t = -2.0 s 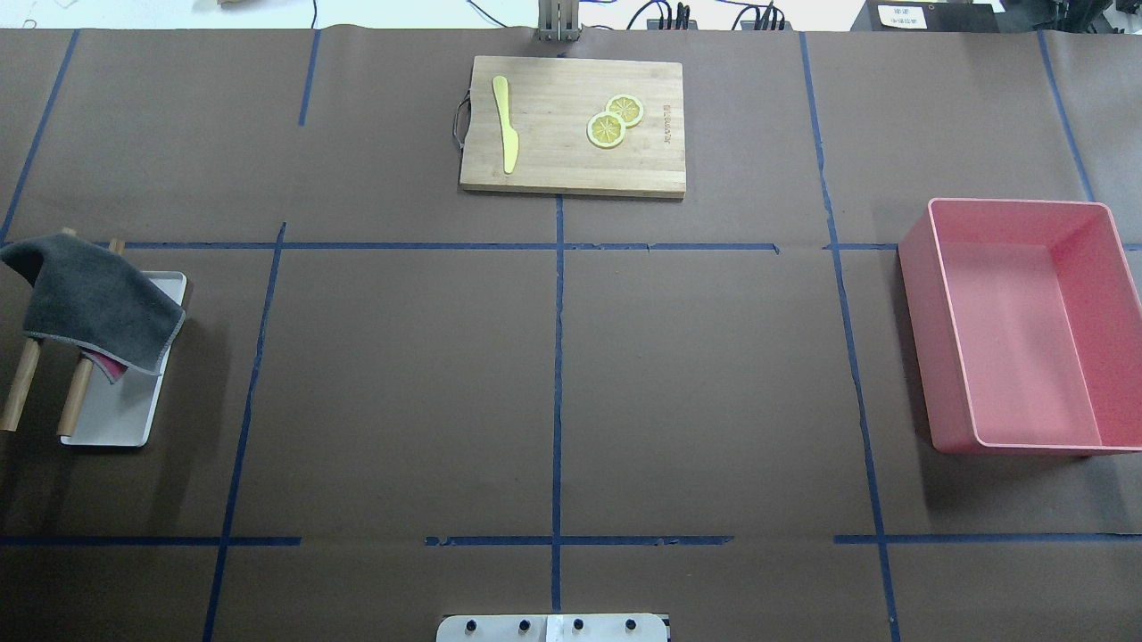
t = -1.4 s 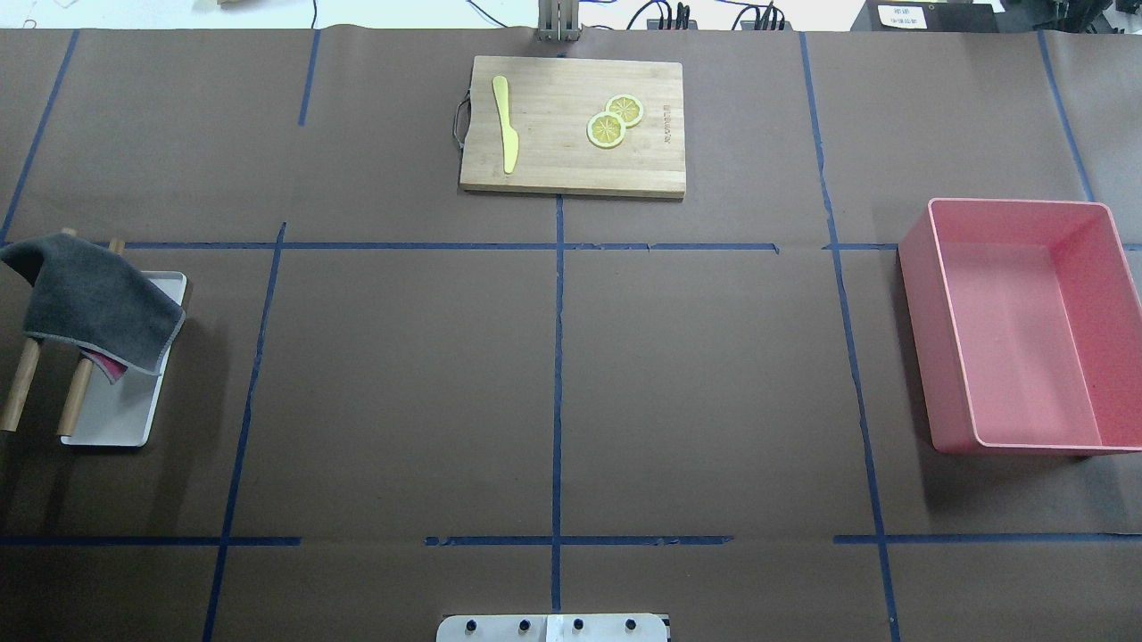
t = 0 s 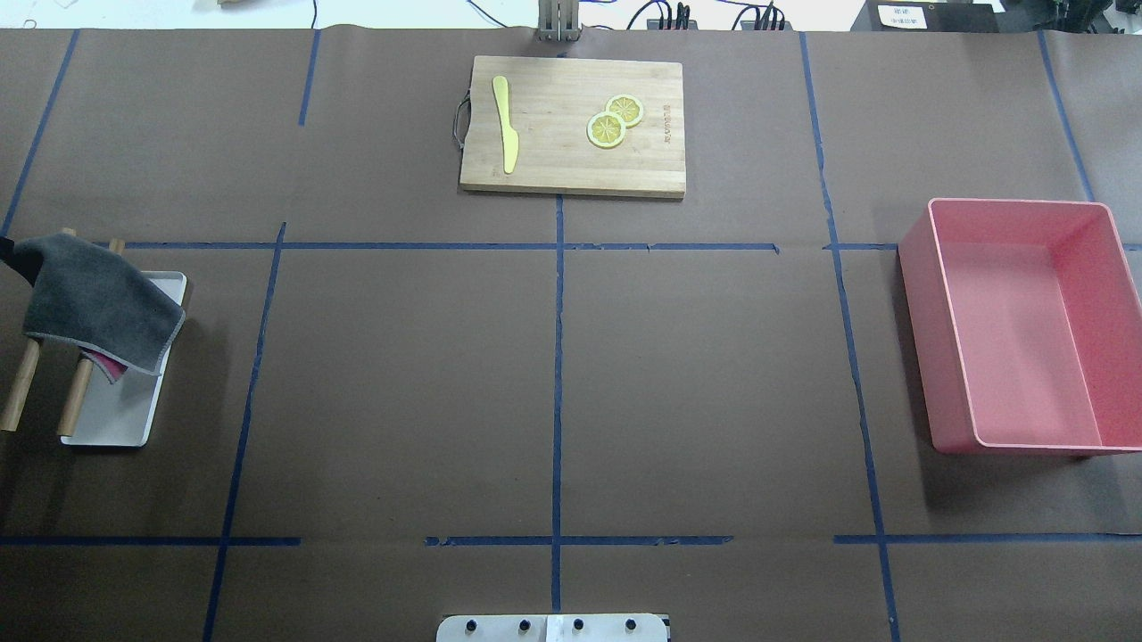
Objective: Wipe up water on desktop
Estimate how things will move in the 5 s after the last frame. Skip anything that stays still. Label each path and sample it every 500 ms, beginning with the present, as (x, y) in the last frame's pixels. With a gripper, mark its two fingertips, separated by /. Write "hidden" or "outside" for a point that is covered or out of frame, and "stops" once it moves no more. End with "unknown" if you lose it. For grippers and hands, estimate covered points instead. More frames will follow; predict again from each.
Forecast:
grey cloth: (96, 303) (98, 303) (98, 303) (97, 303) (97, 302) (101, 291) (105, 280) (151, 241) (225, 206) (348, 205) (471, 210)
robot's left gripper: outside/(7, 251) outside/(46, 269) outside/(58, 278) (23, 281)/(61, 282) (41, 281)/(49, 281) (45, 277)/(47, 278) (55, 264)/(57, 264) (101, 220)/(103, 220) (182, 176)/(184, 174) (312, 162)/(314, 159) (423, 164)/(424, 161)
robot's right gripper: outside outside outside outside outside outside outside outside (1079, 257)/(1119, 213) (901, 229)/(934, 180) (727, 233)/(765, 181)

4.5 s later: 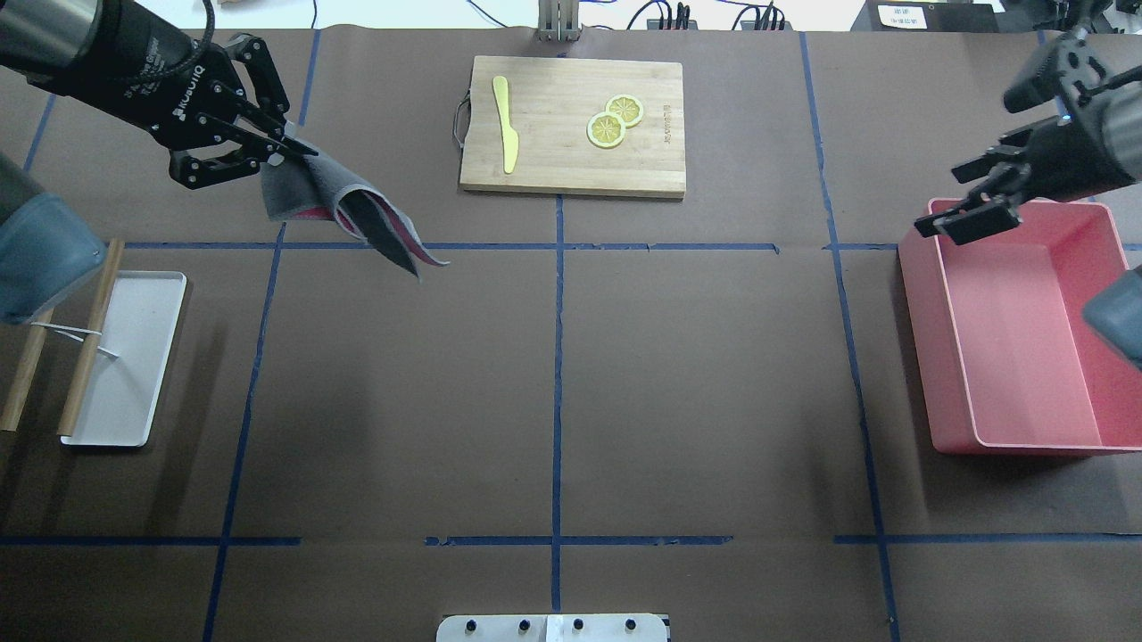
grey cloth: (346, 205) (469, 210) (519, 220) (560, 230) (578, 241) (580, 246) (610, 301) (623, 325) (653, 308) (684, 293) (698, 291)
robot's left gripper: (311, 162)/(312, 159) (420, 164)/(421, 160) (505, 175)/(505, 172) (524, 180)/(524, 177) (544, 212)/(545, 208) (547, 213)/(548, 210) (540, 227)/(546, 203) (454, 284)/(497, 198) (359, 303)/(426, 252) (209, 279)/(292, 273) outside/(32, 247)
robot's right gripper: (905, 229)/(938, 180) (729, 232)/(767, 180) (636, 280)/(678, 218) (612, 310)/(653, 243) (611, 314)/(649, 250) (618, 300)/(634, 274) (625, 287)/(626, 285) (638, 289)/(639, 287) (682, 276)/(684, 275) (715, 260)/(717, 259) (737, 268)/(739, 268)

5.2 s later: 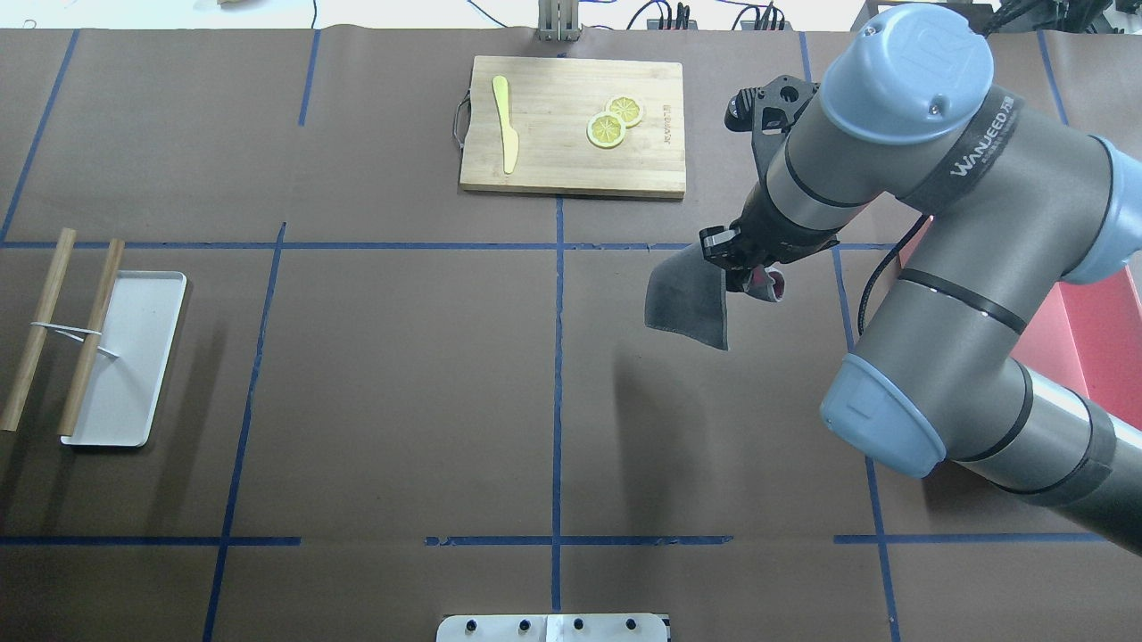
grey cloth: (699, 294) (695, 326) (712, 345) (689, 351) (652, 353) (637, 353) (704, 349) (759, 356) (692, 345) (603, 361) (619, 357)
robot's right gripper: (737, 273)/(739, 273) (730, 308)/(732, 308) (762, 344)/(764, 344) (726, 350)/(728, 350) (596, 364)/(598, 364) (643, 379)/(645, 379) (771, 384)/(773, 384) (842, 387)/(844, 386) (694, 373)/(696, 373) (568, 388)/(570, 388) (631, 390)/(633, 390)

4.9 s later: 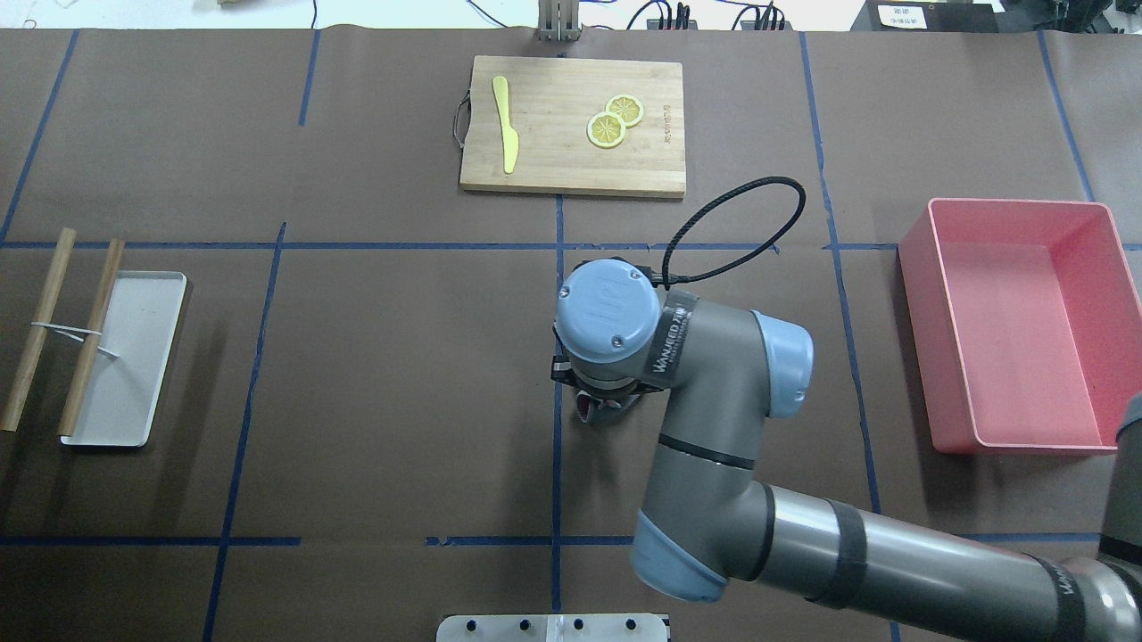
grey cloth: (607, 362) (675, 334) (743, 307) (811, 279) (931, 229) (1029, 240) (1071, 292) (1037, 326) (1017, 346) stops
robot's right gripper: (608, 390)/(610, 390) (749, 382)/(751, 382) (827, 359)/(829, 359) (858, 278)/(860, 278) (986, 194)/(989, 194) (1123, 238)/(1125, 237) outside (1140, 287)/outside outside outside outside

